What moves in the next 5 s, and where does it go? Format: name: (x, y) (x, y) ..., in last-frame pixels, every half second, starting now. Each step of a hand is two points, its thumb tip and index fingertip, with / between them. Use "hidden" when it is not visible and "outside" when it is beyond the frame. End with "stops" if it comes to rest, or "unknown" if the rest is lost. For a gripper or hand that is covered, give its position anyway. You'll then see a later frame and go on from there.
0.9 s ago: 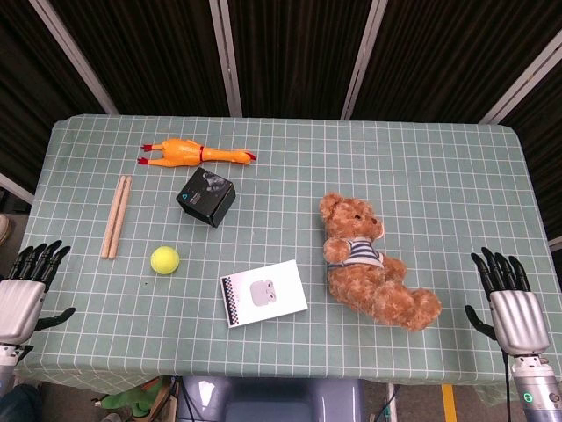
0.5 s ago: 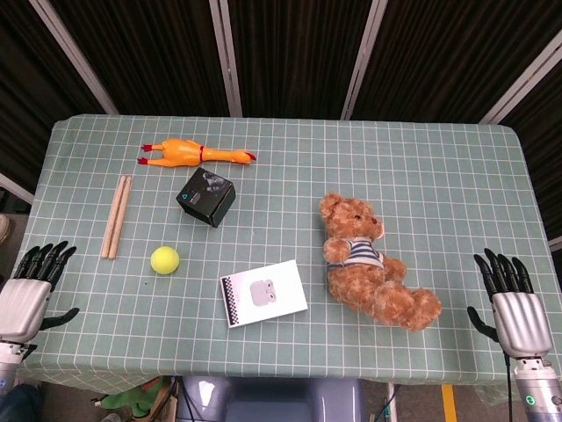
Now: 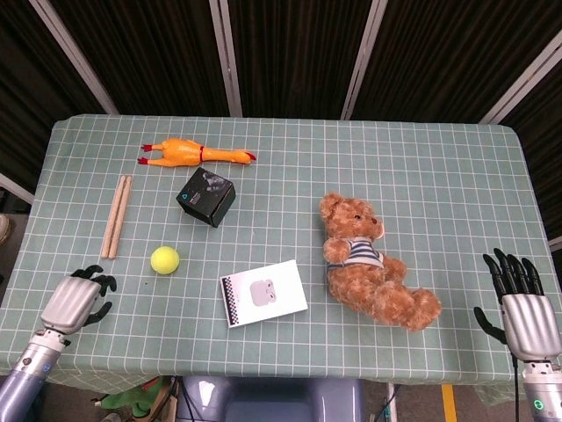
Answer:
yellow tennis ball: (164, 260) (164, 260) (168, 257) (173, 251) (178, 238) (184, 227) (198, 218) hidden hidden hidden hidden
left robot hand: (111, 303)/(114, 289) (133, 302)/(135, 293) (151, 298)/(157, 285) (165, 291)/(173, 275) (172, 278)/(179, 261) (178, 267)/(185, 251) (184, 260)/(192, 244) (186, 257)/(197, 237) (181, 263)/(196, 238) (148, 289)/(164, 249) (112, 315)/(124, 258)

